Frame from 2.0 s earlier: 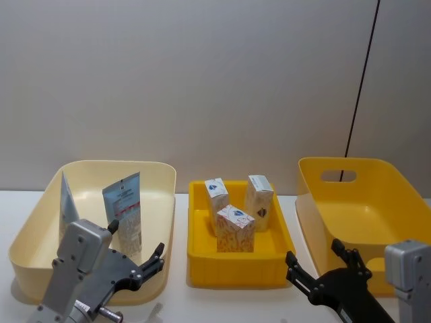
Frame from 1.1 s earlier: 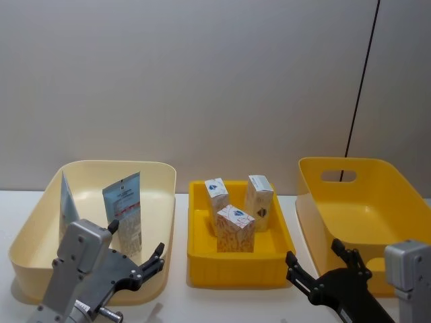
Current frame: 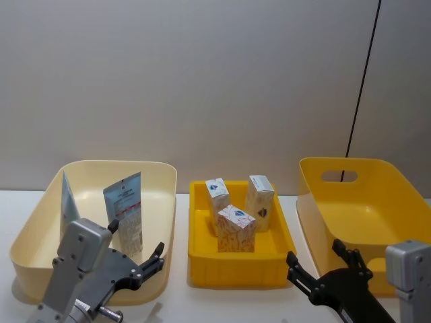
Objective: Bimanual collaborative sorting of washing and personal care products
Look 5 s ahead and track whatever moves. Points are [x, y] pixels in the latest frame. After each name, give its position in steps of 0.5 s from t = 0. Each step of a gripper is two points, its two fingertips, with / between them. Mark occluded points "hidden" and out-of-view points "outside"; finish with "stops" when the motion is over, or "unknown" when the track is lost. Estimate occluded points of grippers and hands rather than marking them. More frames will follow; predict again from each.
blue and white tube: [125, 217] [125, 217] [125, 217] [125, 217] [125, 217] [125, 217] [124, 216] [120, 214] [123, 206] [137, 184] [152, 170]
robot's left gripper: [116, 220]/[160, 243] [104, 211]/[148, 231] [102, 209]/[143, 227] [96, 210]/[137, 226] [105, 208]/[145, 223] [105, 205]/[145, 219] [108, 205]/[139, 215] [115, 207]/[129, 212] [110, 191]/[122, 195] [119, 162]/[131, 168] [154, 158]/[166, 165]

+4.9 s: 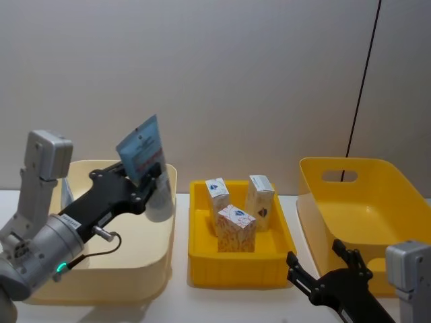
blue and white tube: [148, 168] [167, 179] [185, 190] [204, 201] stops
robot's left gripper: [146, 157]/[158, 163] [190, 171]/[201, 179] [203, 185]/[214, 192] [202, 188]/[213, 195] stops
robot's right gripper: [290, 254]/[335, 241] [290, 254]/[335, 241] [290, 254]/[335, 241] [280, 257]/[324, 241] [237, 261]/[278, 237] [202, 259]/[245, 232] [194, 250]/[238, 227] [190, 243]/[234, 222] [191, 238]/[235, 220] [199, 232]/[228, 220] [199, 231]/[229, 220]

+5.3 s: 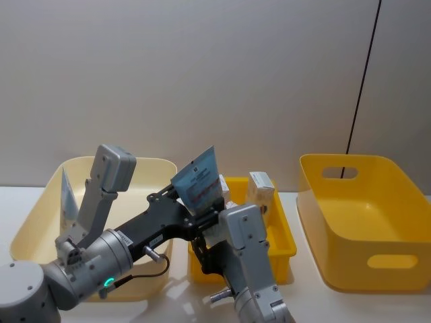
blue and white tube: [205, 197] [221, 190] [284, 169] [346, 148] [382, 142] [378, 158] [375, 176] [375, 199] [376, 222] [376, 226] [376, 226]
robot's left gripper: [195, 184]/[221, 201] [190, 181]/[226, 205] [190, 181]/[226, 205] [190, 181]/[226, 205] [190, 181]/[226, 205] [190, 181]/[226, 205] [190, 181]/[226, 205] [190, 181]/[226, 205] [190, 181]/[226, 205] [190, 181]/[226, 205] [172, 192]/[210, 216]
robot's right gripper: [199, 231]/[229, 220] [213, 219]/[243, 209] [266, 185]/[298, 180] [339, 155]/[374, 154] [378, 162]/[414, 163] [372, 185]/[405, 185] [359, 198]/[394, 198] [349, 203]/[397, 202] [348, 202]/[396, 201] [350, 179]/[400, 180] [351, 157]/[402, 161]

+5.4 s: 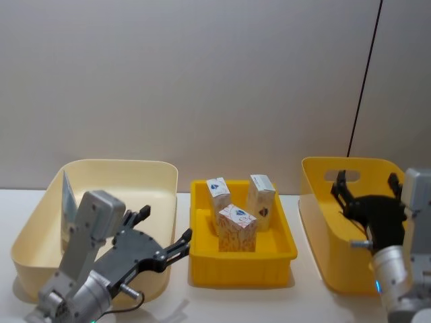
robot's left gripper: [147, 206]/[187, 230] [120, 219]/[163, 242] stops
robot's right gripper: [341, 175]/[390, 175] [313, 215]/[360, 209] [290, 253]/[335, 240] [290, 254]/[335, 241] [285, 252]/[329, 238] [269, 239]/[310, 223] [254, 228]/[294, 212] [237, 222]/[275, 206] [227, 225]/[263, 209] [224, 230]/[257, 215] [230, 227]/[248, 219]

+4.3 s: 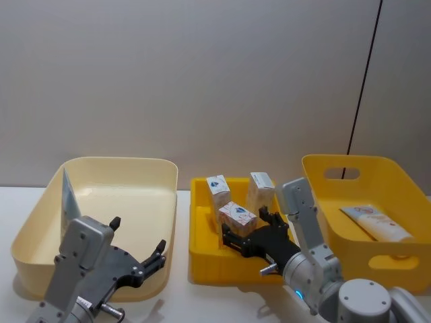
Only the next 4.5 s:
white box with red pattern: [236, 232] [237, 231] [239, 227] [255, 205] [302, 160] [361, 140] [403, 155] [391, 188] [379, 246] [381, 250]
robot's right gripper: [224, 229]/[260, 214] [227, 229]/[252, 218] [231, 226]/[247, 219] [242, 197]/[259, 191] [288, 146]/[306, 143] [361, 122]/[382, 123] [401, 144]/[424, 144] [386, 174]/[408, 174] [367, 192]/[394, 192] [355, 198]/[400, 197]

